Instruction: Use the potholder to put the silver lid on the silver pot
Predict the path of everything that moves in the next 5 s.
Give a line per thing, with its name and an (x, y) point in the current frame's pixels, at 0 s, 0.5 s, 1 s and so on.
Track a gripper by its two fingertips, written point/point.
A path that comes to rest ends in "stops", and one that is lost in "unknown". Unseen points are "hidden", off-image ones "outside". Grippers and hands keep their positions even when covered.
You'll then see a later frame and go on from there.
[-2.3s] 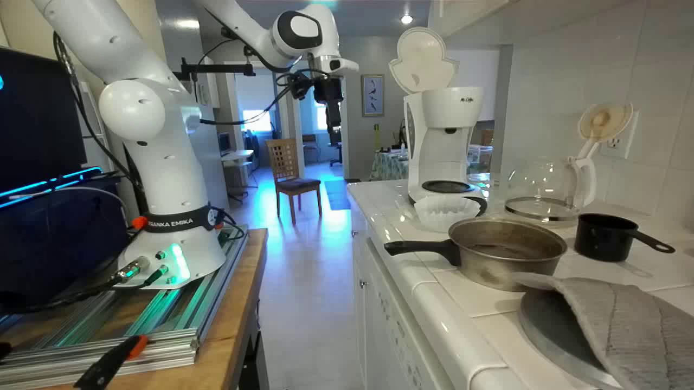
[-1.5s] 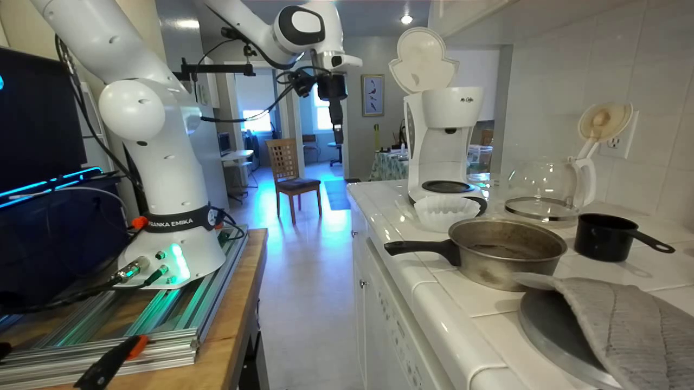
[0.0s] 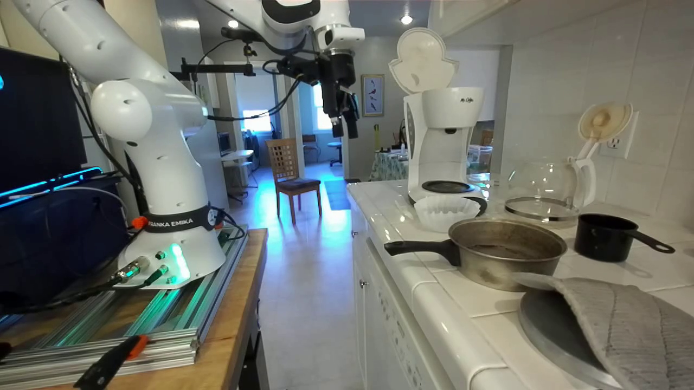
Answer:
gripper: (340, 136)/(355, 137) (343, 133)/(365, 132) (348, 127)/(374, 125) (359, 125)/(387, 129) (361, 125)/(389, 129) (376, 113)/(399, 121) (391, 114)/(410, 115) (412, 116)/(424, 112) (454, 120)/(454, 120) (503, 145)/(491, 139) (508, 147)/(495, 141)

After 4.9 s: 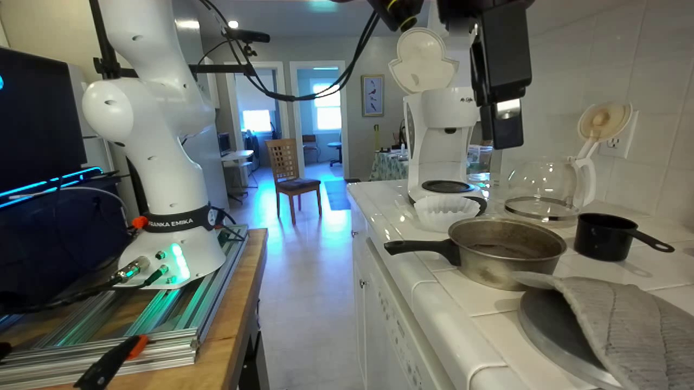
gripper: (508, 147)/(495, 140) (546, 148)/(519, 146) (617, 180)/(554, 174) (669, 211)/(577, 195) (670, 235)/(582, 207) (662, 260)/(577, 224) (658, 285)/(575, 244) (652, 302)/(572, 258) (653, 310)/(573, 265) (648, 320)/(578, 279) (650, 326)/(582, 286)

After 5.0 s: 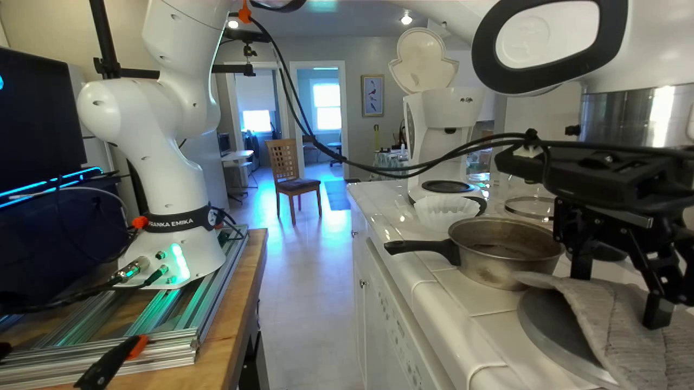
gray quilted potholder: (635, 325) (635, 327) (636, 327) (641, 308) (647, 286) (645, 241) (623, 209) (586, 206) (558, 206) (530, 207) (513, 210)
silver lid: (614, 339) (614, 339) (619, 342) (627, 325) (636, 305) (633, 264) (609, 232) (577, 227) (546, 225) (515, 224) (502, 226)
gripper: (650, 326)/(582, 286) (642, 327)/(587, 294) (632, 322)/(605, 305) (639, 319)/(610, 303) (666, 283)/(633, 269) (671, 232)/(636, 224) (626, 204)/(598, 199) (588, 202)/(564, 198) (557, 199)/(537, 196) (524, 202)/(508, 199) (510, 206)/(495, 203)

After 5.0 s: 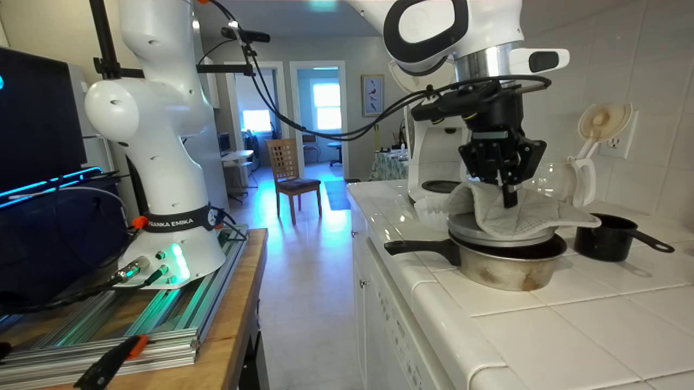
gray quilted potholder: (513, 210) (514, 207) (518, 205) (518, 209) (518, 213) (518, 216) (517, 218) (517, 223) (516, 228) stops
silver lid: (502, 226) (504, 224) (507, 222) (507, 226) (506, 229) (505, 233) (503, 235) (502, 238) stops
gripper: (510, 206)/(495, 203) (513, 200)/(497, 198) (515, 200)/(500, 198) (515, 203)/(499, 200) (514, 207)/(498, 204) (513, 211)/(498, 208) (513, 213)/(498, 209) (511, 214)/(496, 210) (511, 219)/(493, 214) (526, 216)/(484, 205) (522, 213)/(478, 199)

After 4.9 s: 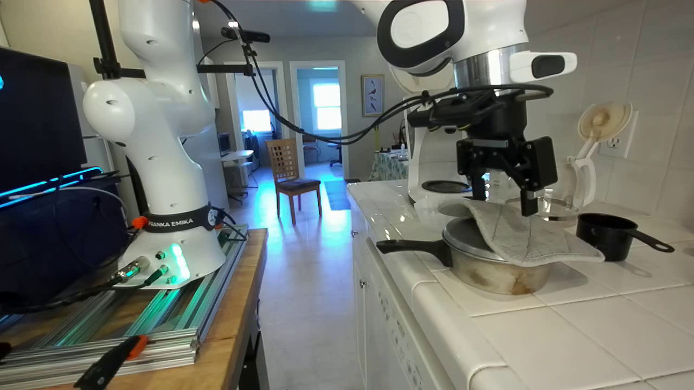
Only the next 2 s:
gripper: (527, 214)/(481, 202) (510, 197)/(471, 184) (501, 170)/(466, 162) (493, 150)/(460, 146) (488, 134)/(457, 133)

